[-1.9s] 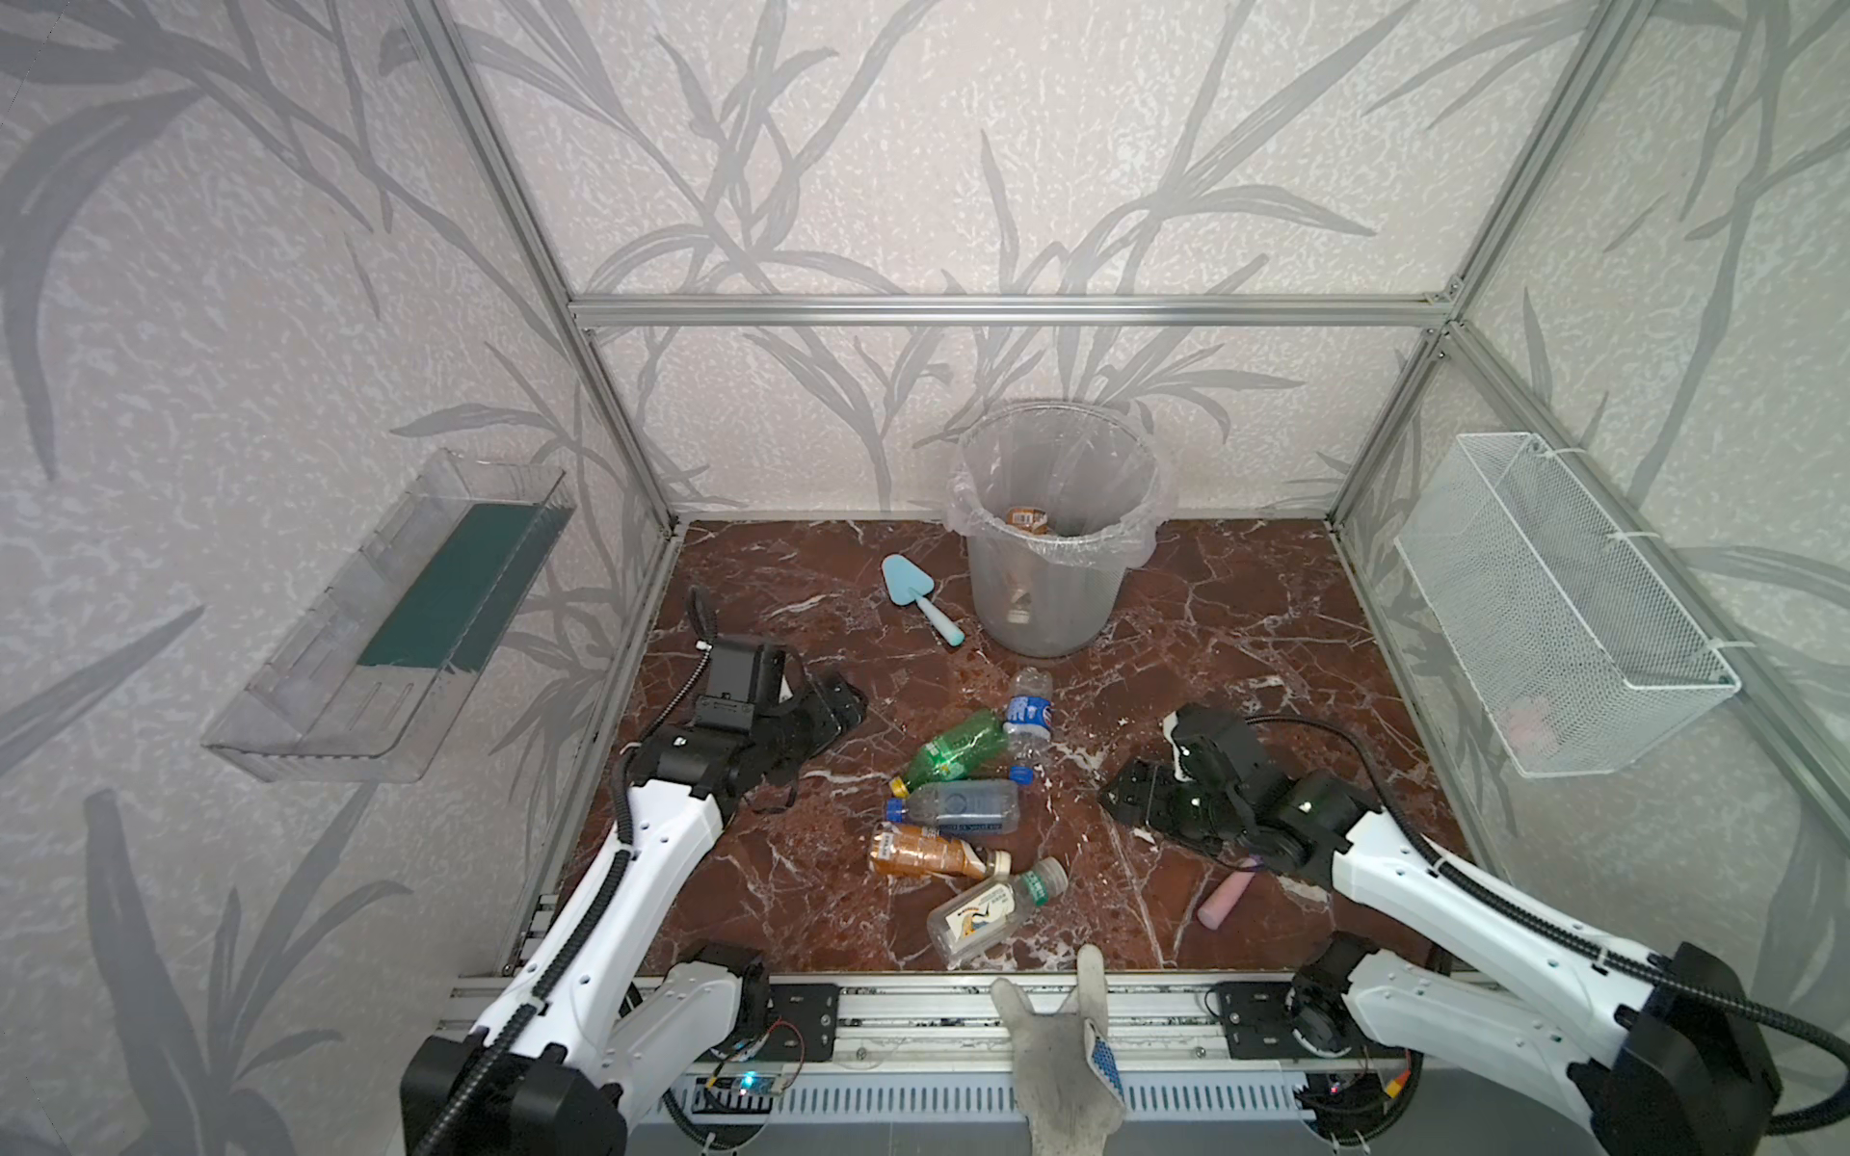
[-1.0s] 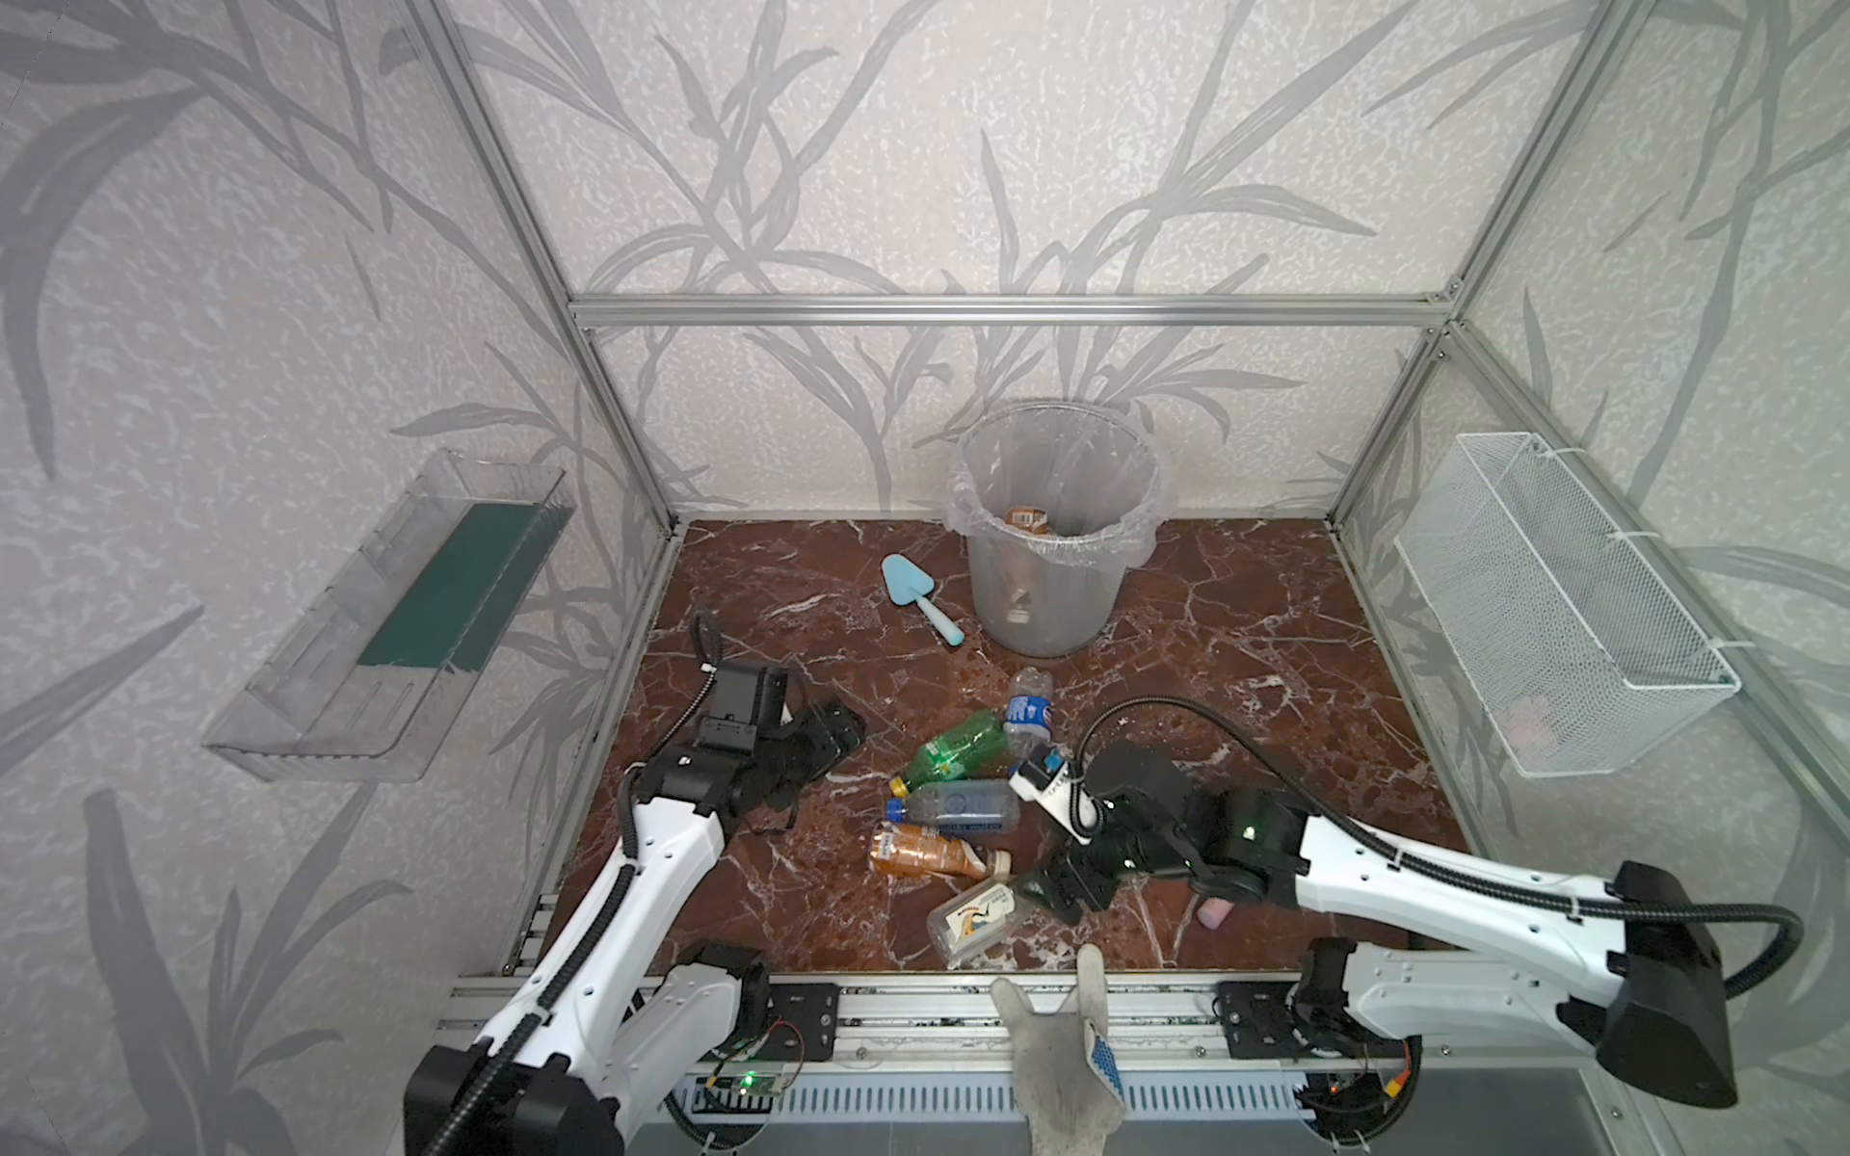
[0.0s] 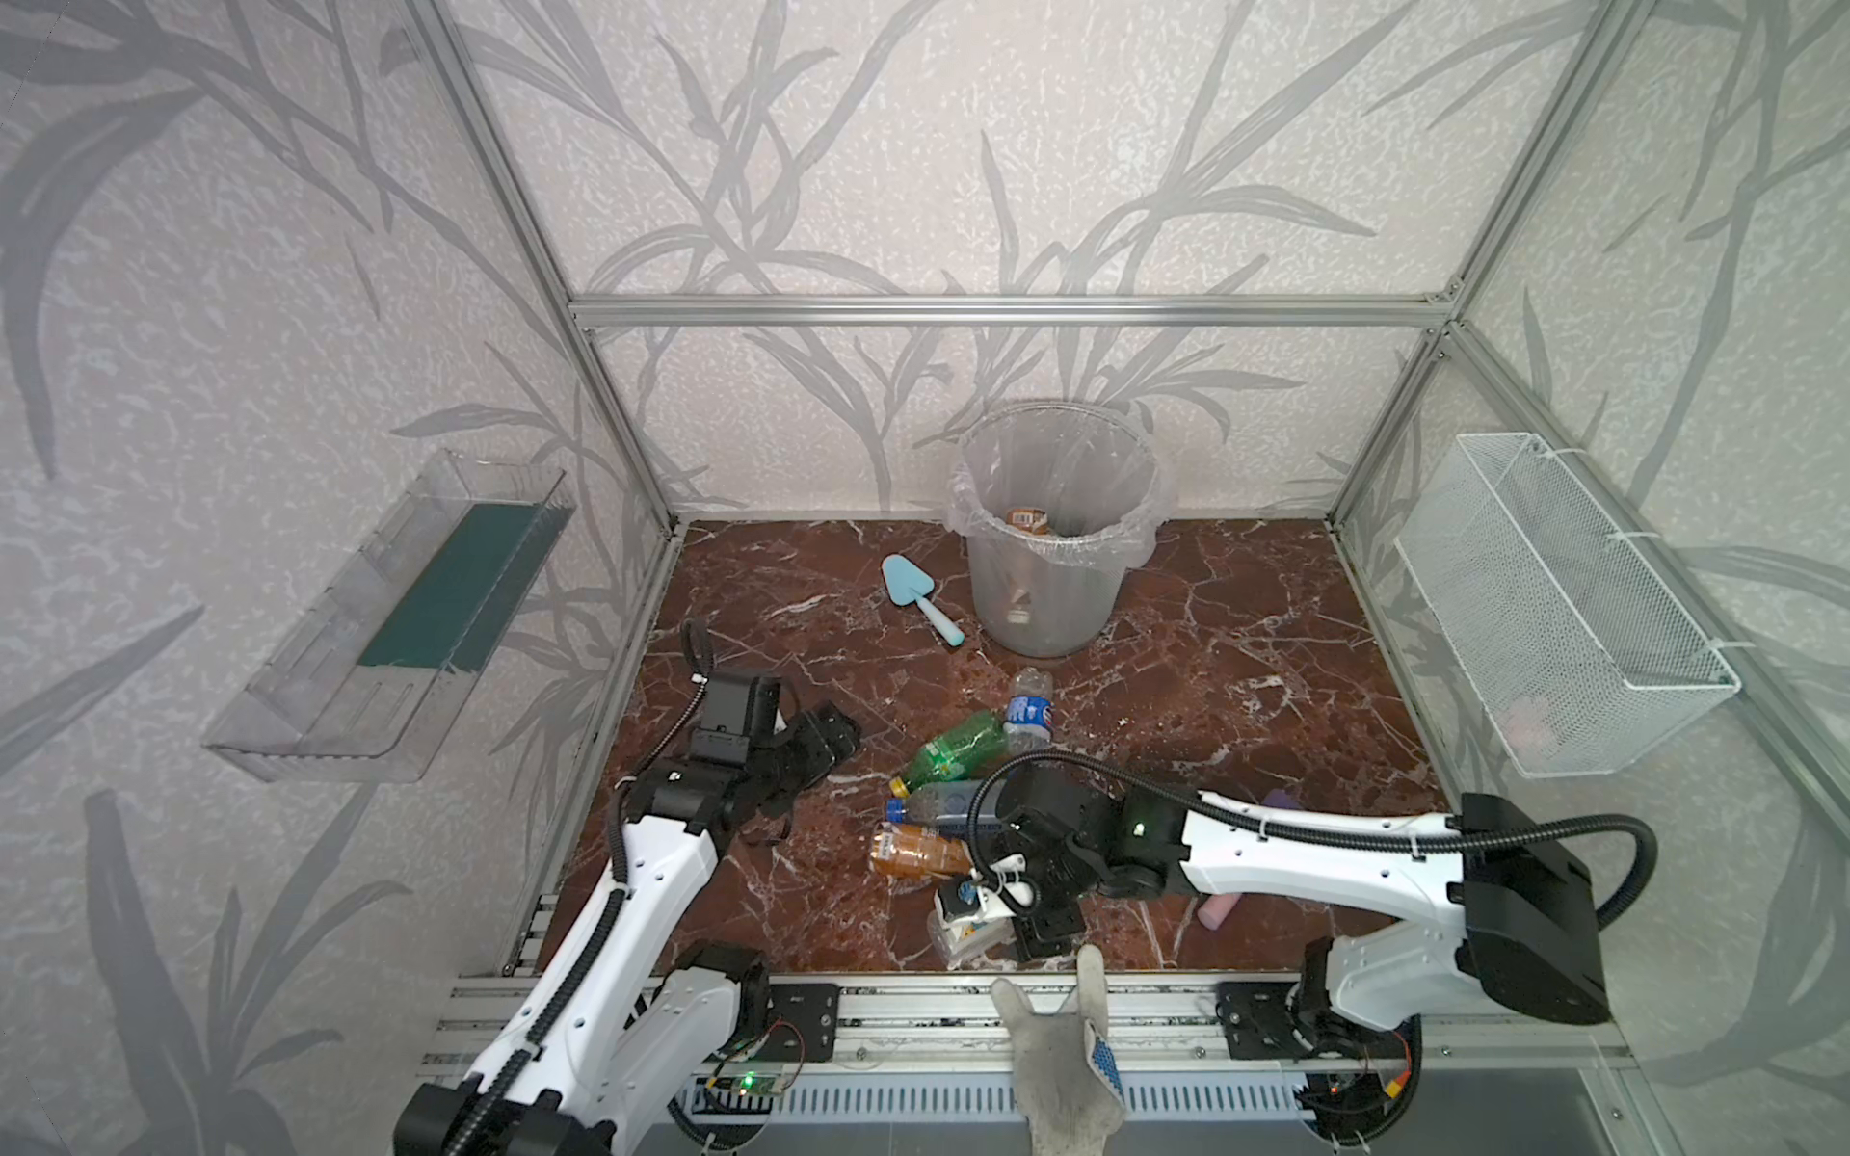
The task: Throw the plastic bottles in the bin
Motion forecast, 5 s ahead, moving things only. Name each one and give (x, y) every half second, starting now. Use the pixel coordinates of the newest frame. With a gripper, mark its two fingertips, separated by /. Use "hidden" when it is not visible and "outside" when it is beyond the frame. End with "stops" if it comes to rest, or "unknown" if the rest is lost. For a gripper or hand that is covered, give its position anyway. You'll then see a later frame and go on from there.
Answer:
clear bottle with green cap: (994, 910) (994, 910) (994, 910) (994, 910) (1041, 882) (1085, 791) (1122, 641) (1068, 541) (1053, 546) stops
robot's left gripper: (809, 772)/(859, 728) (809, 782)/(859, 738) (809, 783)/(859, 740) (809, 783)/(859, 740) (809, 782)/(859, 739) (814, 784)/(864, 741) (820, 762)/(869, 719) (811, 741)/(861, 698) (812, 762)/(862, 718) (818, 772)/(866, 729) (834, 806)/(886, 768)
robot's right gripper: (999, 958)/(976, 884) (989, 952)/(965, 881) (992, 947)/(973, 889) (992, 937)/(979, 889) (1031, 894)/(1032, 847) (1076, 823)/(1101, 792) (1126, 554)/(1165, 544) (1109, 534)/(1182, 521) (1129, 663)/(1190, 652) (1103, 755)/(1155, 742) (1074, 787)/(1122, 773)

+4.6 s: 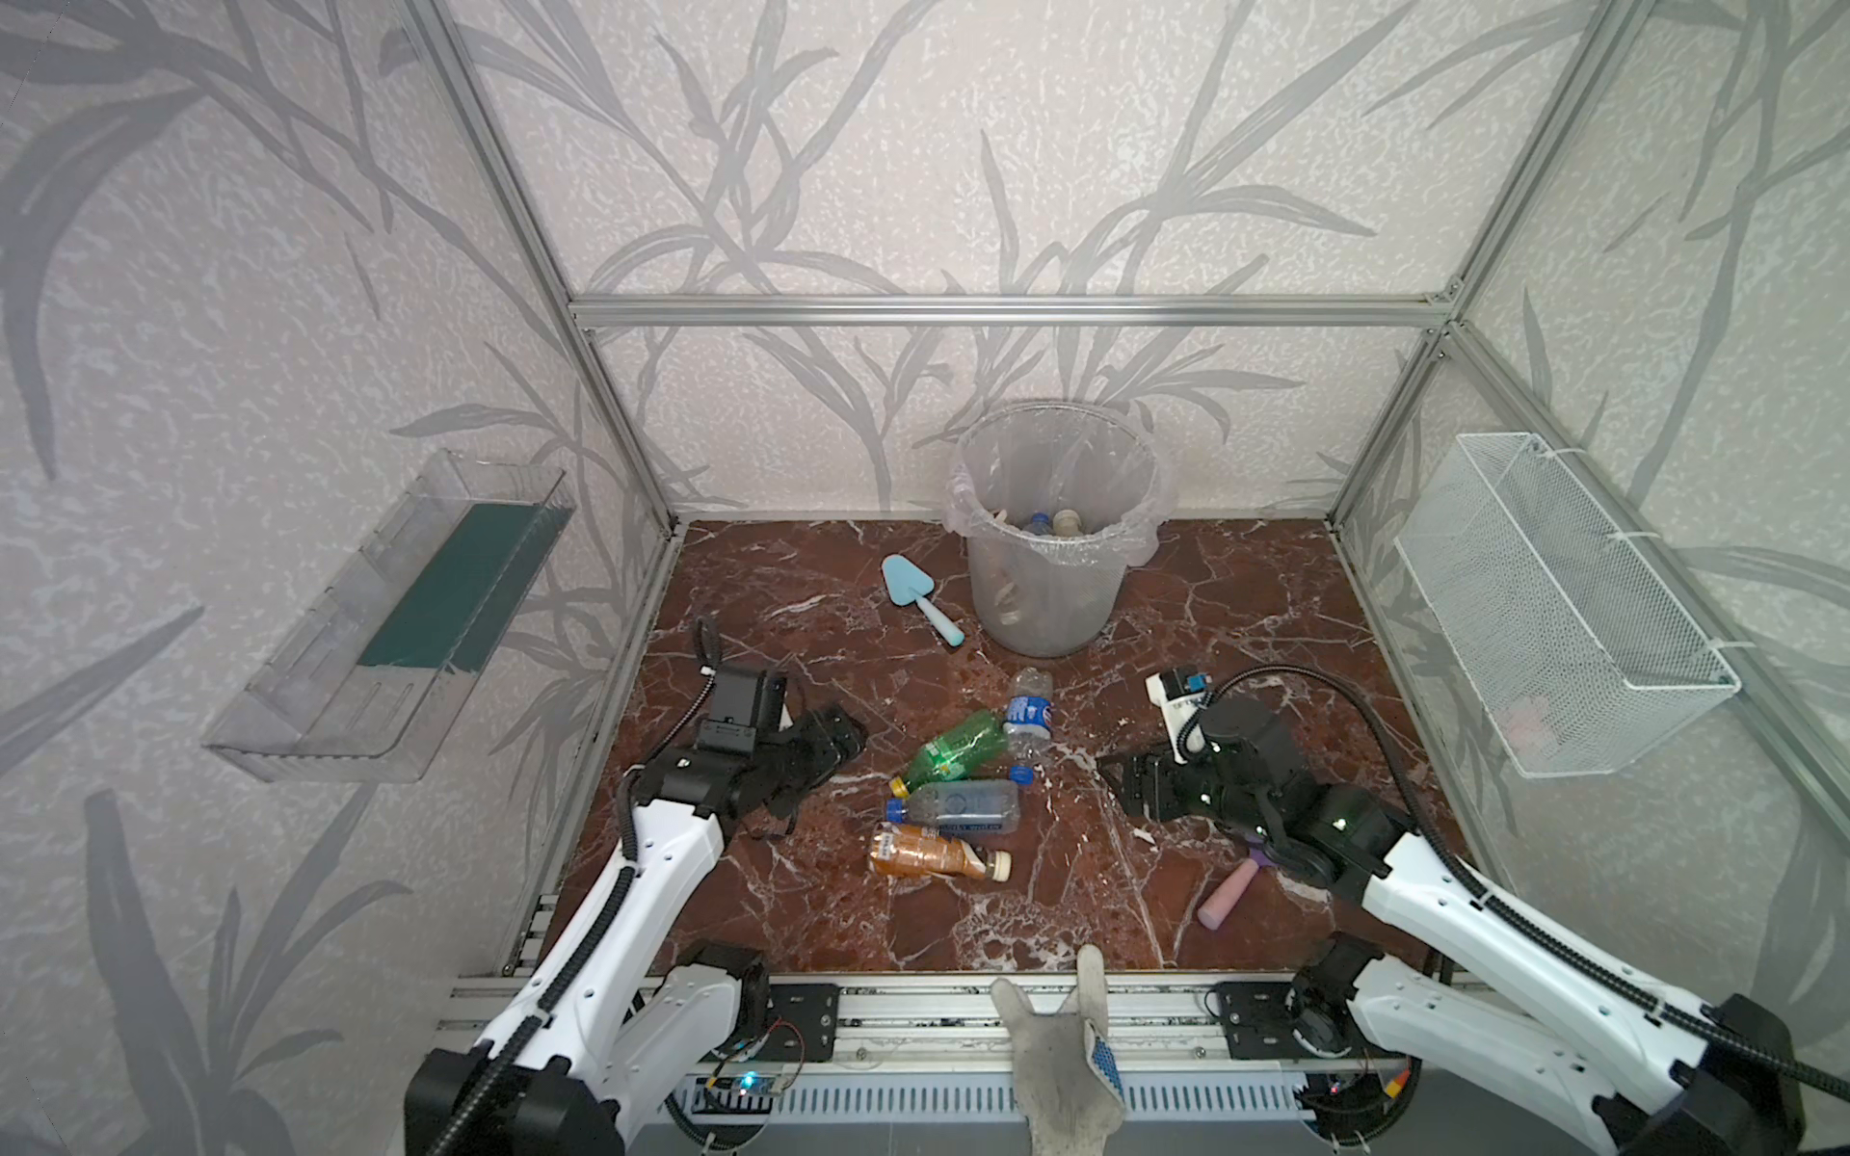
orange-brown label bottle: (934, 853) (934, 853) (934, 853) (934, 853) (934, 853) (939, 869) (929, 886) (909, 887) (904, 847) (992, 612) (1044, 493)
robot's left gripper: (819, 775)/(868, 732) (837, 814)/(889, 778) (850, 853)/(894, 807) (868, 889)/(898, 824) (896, 886)/(922, 825) (899, 893)/(925, 838) (894, 892)/(915, 850) (861, 891)/(883, 855) (862, 832)/(888, 804) (951, 487)/(998, 452) (865, 535)/(937, 497)
robot's right gripper: (1098, 764)/(1149, 750) (1073, 787)/(1122, 774) (1073, 783)/(1122, 770) (1075, 787)/(1124, 774) (1079, 791)/(1128, 777) (1081, 791)/(1129, 777) (1083, 793)/(1129, 779) (1081, 792)/(1126, 779) (1089, 794)/(1134, 781) (1116, 793)/(1164, 780) (1121, 787)/(1171, 775)

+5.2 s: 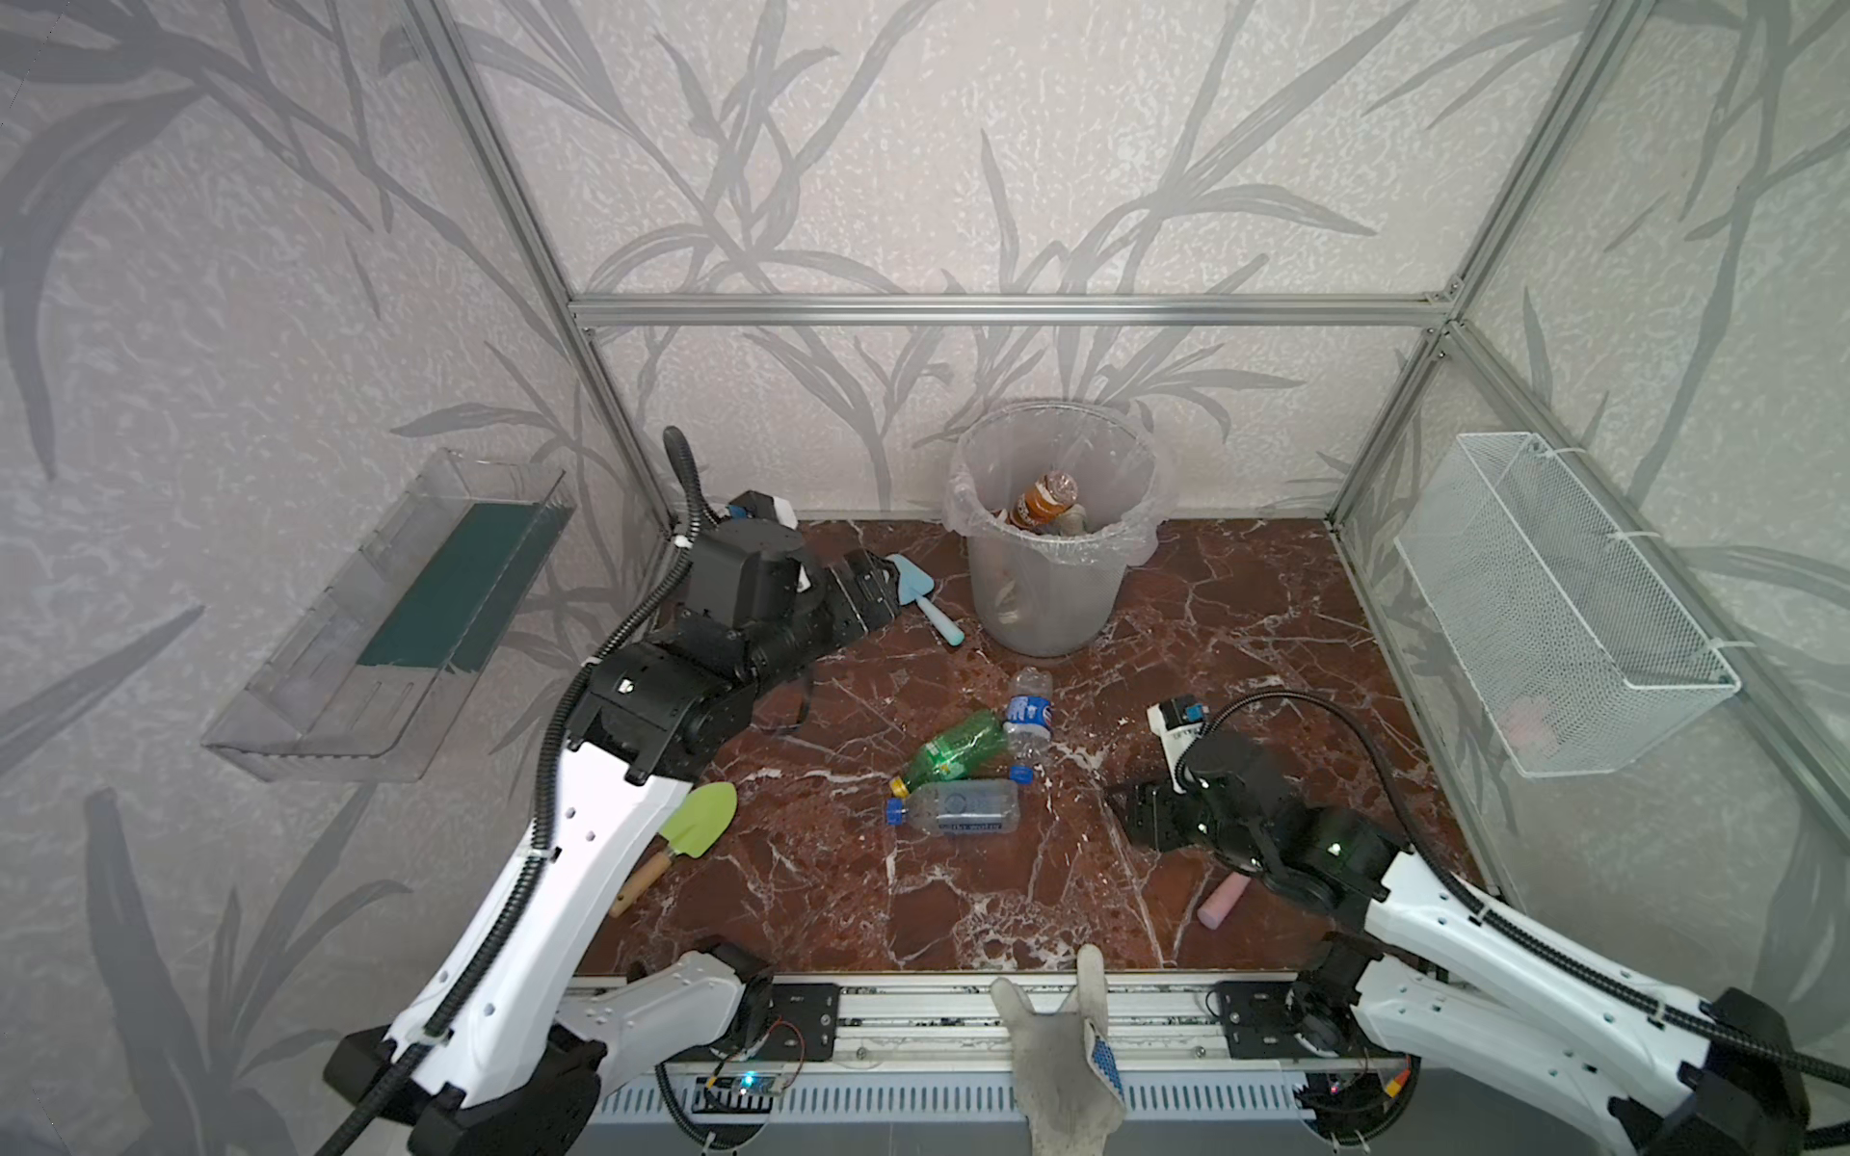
water bottle with blue label: (1026, 722) (1026, 722) (1026, 722) (1026, 722) (1026, 722) (1035, 721) (1075, 756) (1120, 815) (1139, 843) (1151, 854) (1112, 744)
robot's left gripper: (828, 605)/(898, 570) (828, 705)/(892, 670) (827, 747)/(887, 710) (825, 767)/(883, 728) (822, 779)/(879, 738) (821, 782)/(877, 741) (822, 783)/(878, 741) (831, 781)/(887, 741) (839, 784)/(895, 744) (840, 784)/(896, 744) (847, 767)/(902, 727)
robot's right gripper: (1107, 793)/(1155, 782) (1084, 792)/(1131, 792) (1061, 775)/(1108, 780) (1022, 728)/(1071, 733) (1006, 706)/(1059, 712) (1019, 707)/(1061, 713) (1057, 733)/(1094, 736) (1101, 799)/(1140, 802) (1113, 827)/(1165, 831) (1124, 837)/(1169, 840) (1131, 720)/(1174, 726)

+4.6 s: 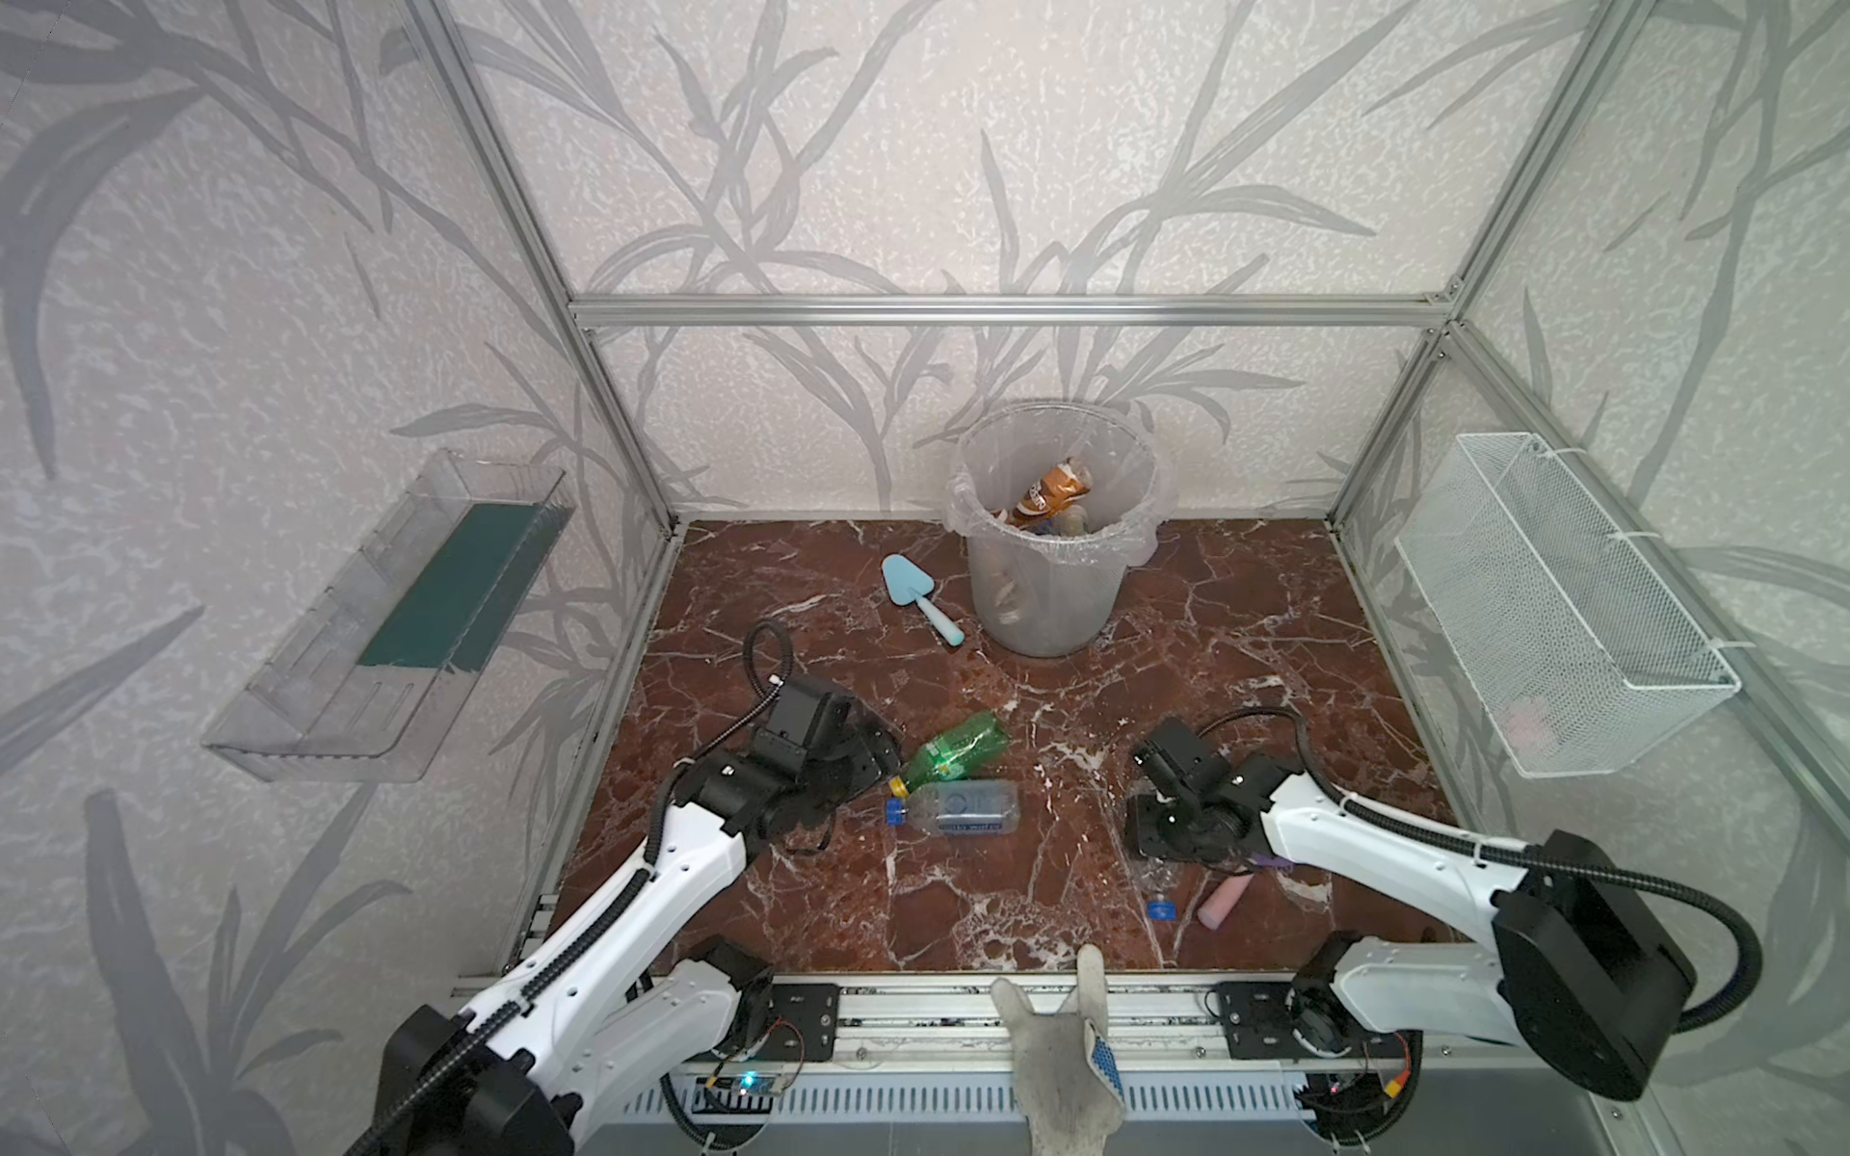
water bottle with blue label: (1153, 855) (1102, 716) (1051, 577) (1048, 558) stops
clear bottle with blue cap: (957, 809) (957, 809) (957, 809) (957, 809) (957, 809) (957, 809) (966, 813) (989, 821) (1011, 829) (1055, 844) (1101, 850)
robot's left gripper: (841, 785)/(897, 744) (847, 753)/(902, 713) (832, 735)/(888, 694) (826, 765)/(882, 723) (822, 773)/(878, 731) (819, 779)/(875, 738) (814, 783)/(870, 741) (814, 784)/(870, 742) (816, 787)/(873, 744) (824, 781)/(880, 739) (830, 780)/(886, 738)
robot's right gripper: (1128, 838)/(1173, 841) (1120, 589)/(1163, 597) (1106, 563)/(1175, 573) (1092, 783)/(1150, 778) (1013, 831)/(1058, 799) (975, 831)/(1011, 780) (950, 830)/(980, 773) (953, 832)/(976, 782) (1001, 842)/(1018, 810) (1061, 863)/(1085, 838) (1099, 871)/(1130, 856)

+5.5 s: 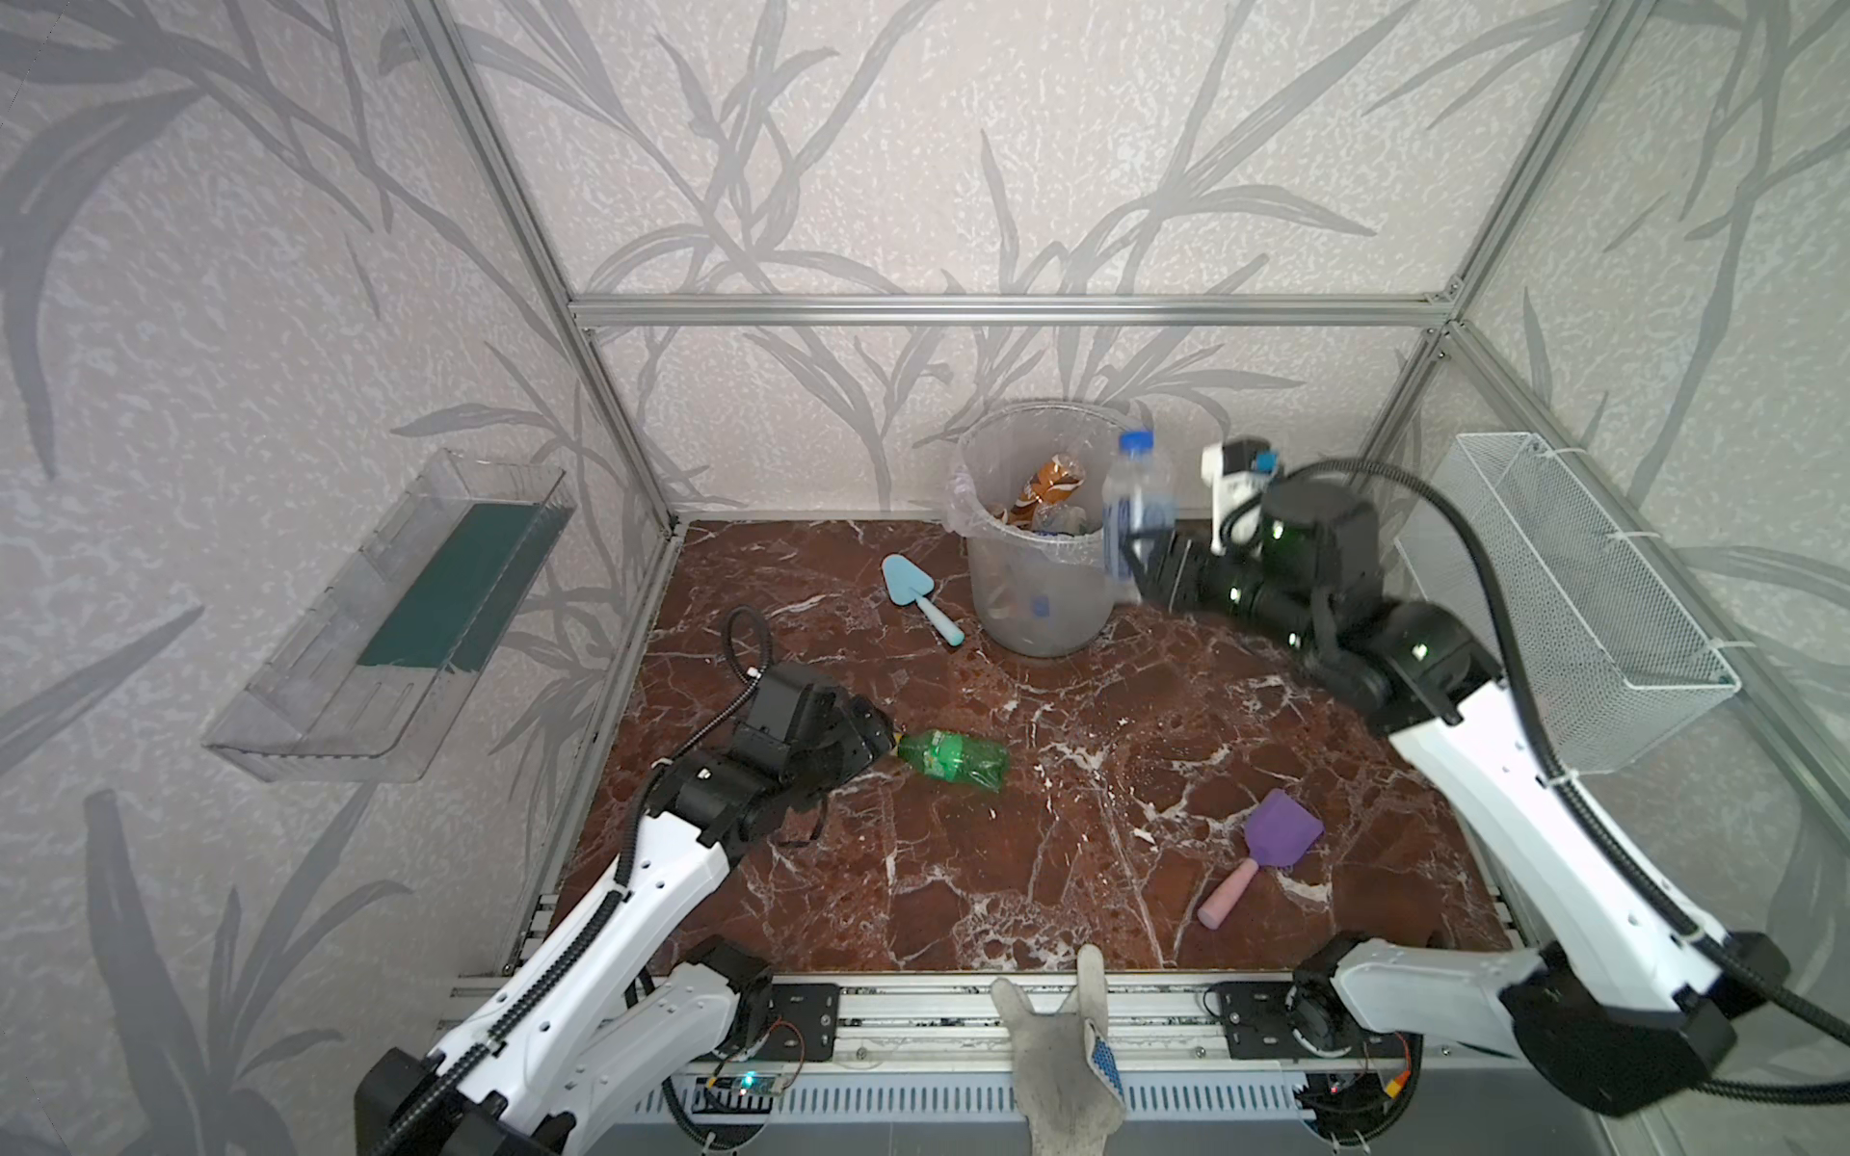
clear bottle with blue cap: (1136, 517) (1107, 506) stops
robot's left gripper: (833, 763)/(888, 721) (826, 755)/(882, 714) (828, 766)/(884, 724) (831, 772)/(886, 731) (831, 779)/(886, 738) (829, 787)/(884, 745) (827, 794)/(881, 752) stops
robot's right gripper: (1120, 542)/(1165, 545) (1124, 641)/(1198, 644) (1125, 783)/(1194, 778) (1076, 803)/(1124, 784) (1042, 808)/(1083, 778) (993, 784)/(1033, 746) (962, 772)/(1009, 727) (943, 770)/(990, 724) (927, 777)/(971, 728) (932, 781)/(967, 736) (962, 791)/(988, 757)

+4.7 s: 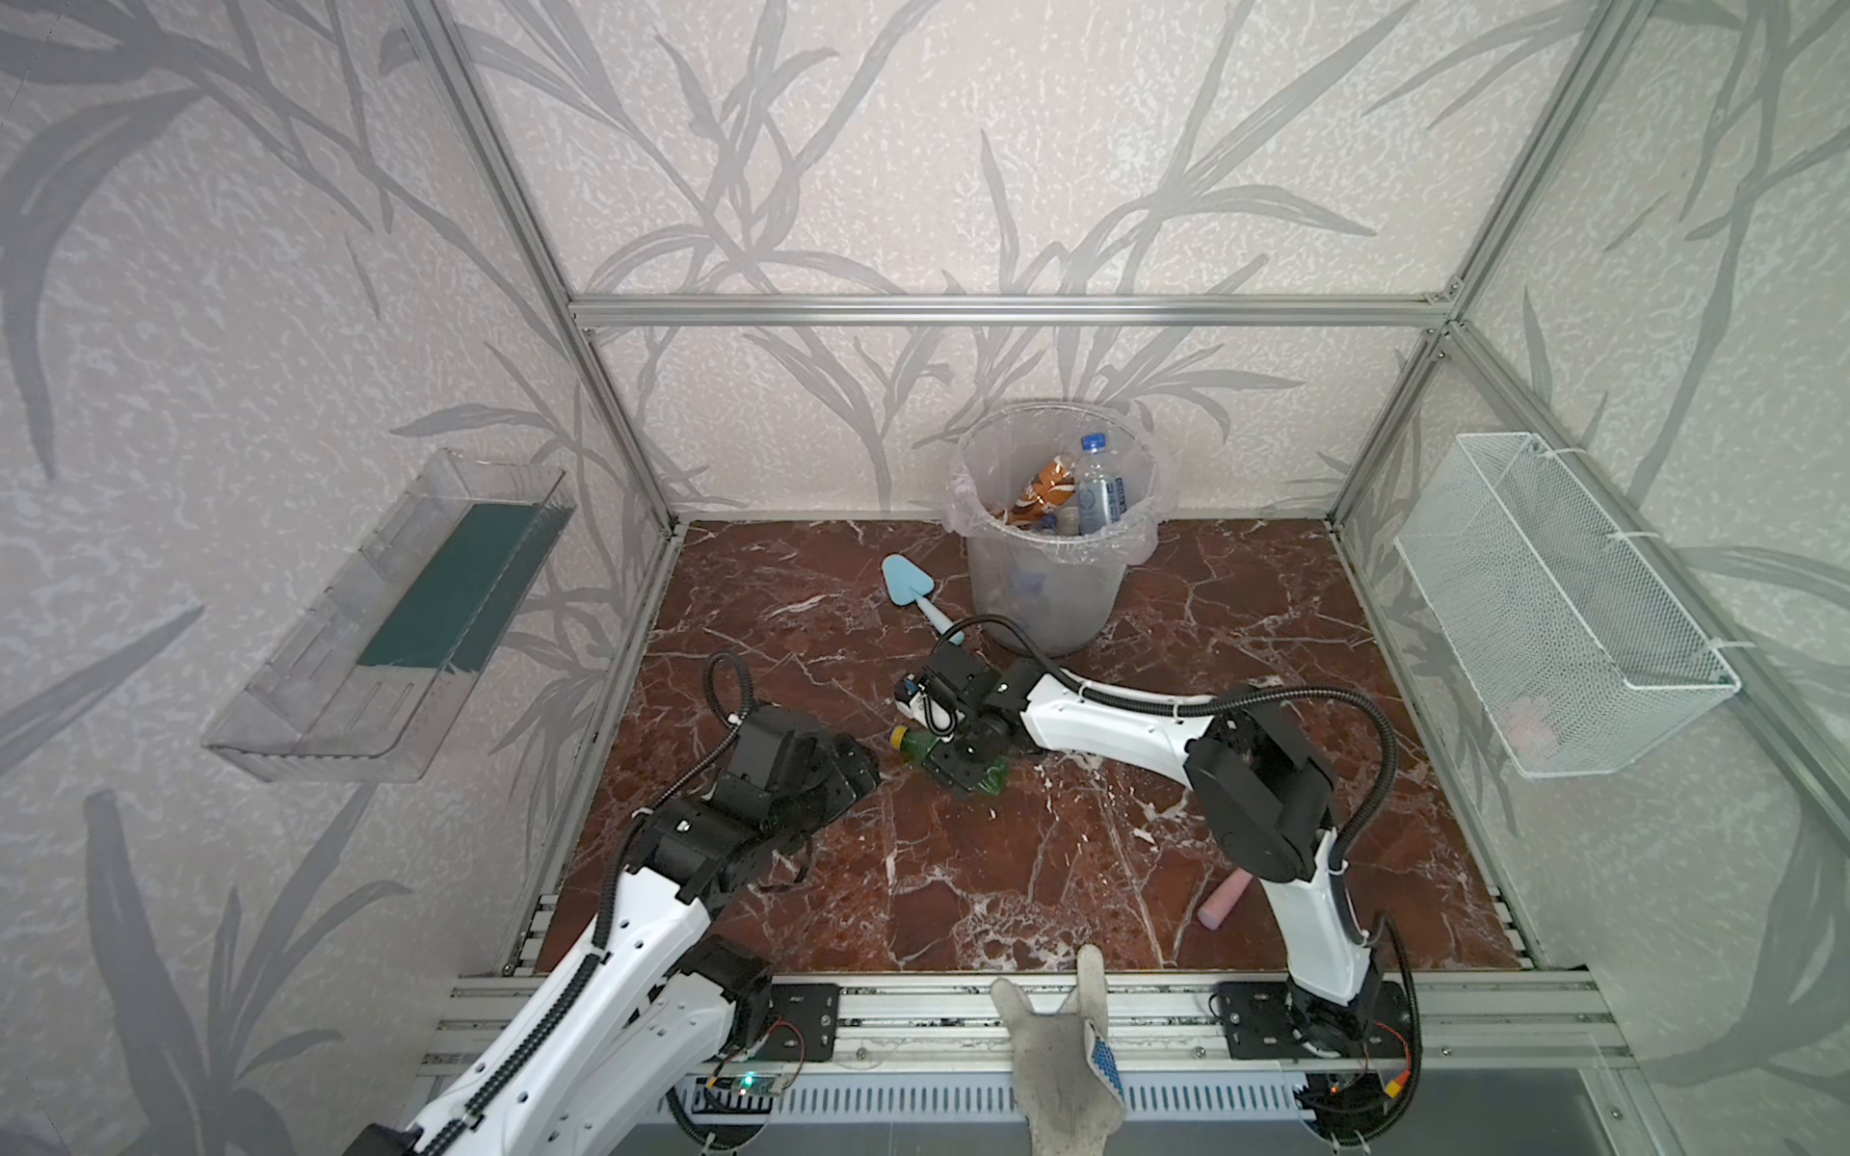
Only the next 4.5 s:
green bottle with yellow cap: (954, 760) (1000, 789) (1064, 826) (1114, 834) (1127, 653) (1074, 459) (1034, 511) stops
robot's left gripper: (820, 801)/(874, 757) (822, 801)/(875, 757) (827, 799)/(880, 755) (834, 799)/(887, 755) (845, 795)/(897, 751) (852, 740)/(905, 698) (832, 763)/(884, 720) (791, 727)/(842, 681) (692, 706)/(757, 657) (654, 741)/(723, 697)
robot's right gripper: (937, 780)/(967, 740) (988, 807)/(1014, 774) (1051, 848)/(1082, 821) (1098, 859)/(1135, 846) (1123, 768)/(1161, 766) (1092, 481)/(1164, 486) (1153, 668)/(1219, 673) (1196, 687)/(1259, 700) (1218, 690)/(1290, 697) (1214, 684)/(1287, 690)

